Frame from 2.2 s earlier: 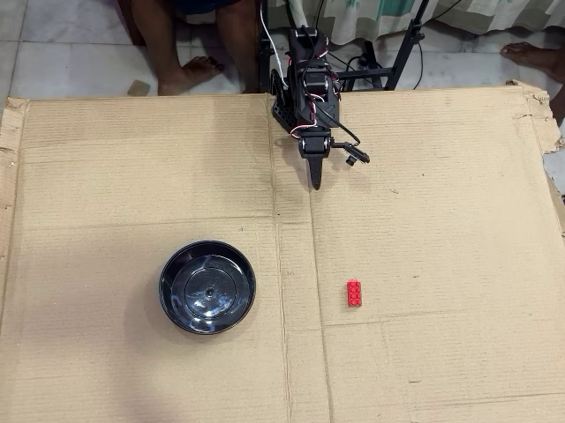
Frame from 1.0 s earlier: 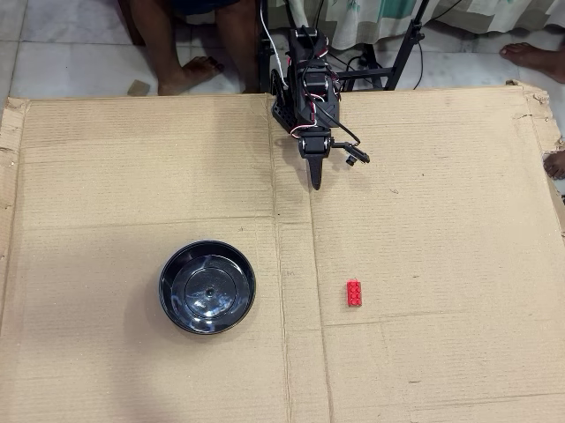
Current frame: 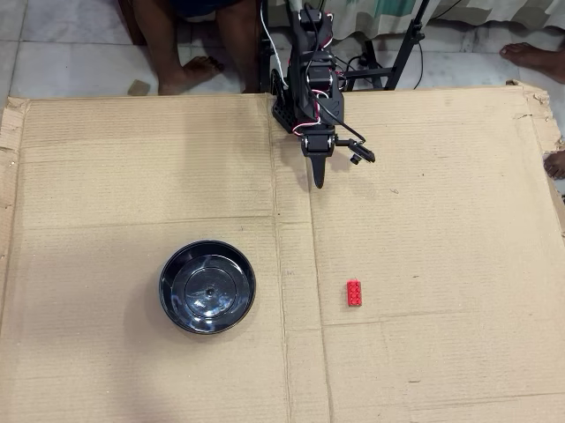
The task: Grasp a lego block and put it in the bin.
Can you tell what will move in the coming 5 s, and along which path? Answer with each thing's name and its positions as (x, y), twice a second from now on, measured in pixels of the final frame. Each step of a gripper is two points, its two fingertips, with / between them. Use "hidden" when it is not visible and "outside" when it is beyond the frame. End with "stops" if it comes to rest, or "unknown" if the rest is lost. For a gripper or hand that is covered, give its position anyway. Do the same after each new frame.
gripper: (319, 189)/(319, 189) (332, 212)/(332, 212) (366, 243)/(366, 243) (387, 262)/(387, 262) (390, 266)/(390, 266) (381, 274)/(381, 274) (374, 279)/(355, 289) (372, 286)/(352, 293) (369, 290)/(348, 295) (366, 289)/(345, 294) (365, 289)/(345, 294)

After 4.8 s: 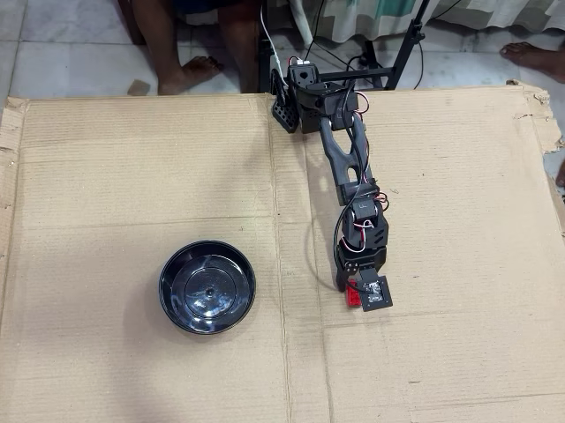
red lego block: (354, 293) (360, 294) (354, 297) (341, 288) (293, 269) (242, 253) (207, 247) (197, 250) (182, 283) stops
gripper: (365, 289)/(344, 294) (364, 289)/(355, 292) (359, 292)/(350, 294) (346, 281)/(335, 282) (300, 262)/(288, 262) (249, 249)/(238, 247) (214, 249)/(203, 244) (206, 253)/(194, 248) (213, 255)/(175, 240) (243, 259)/(205, 250) (288, 228)/(252, 225)

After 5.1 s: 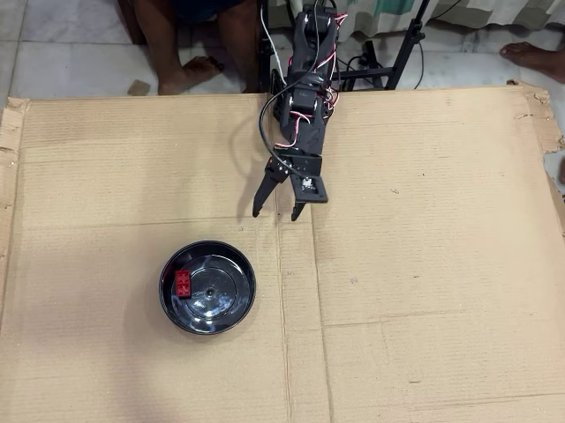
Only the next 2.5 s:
gripper: (291, 221)/(256, 220) (312, 203)/(287, 206) (317, 200)/(305, 202) (319, 199)/(318, 201) (316, 191)/(316, 191) (314, 187)/(314, 187)

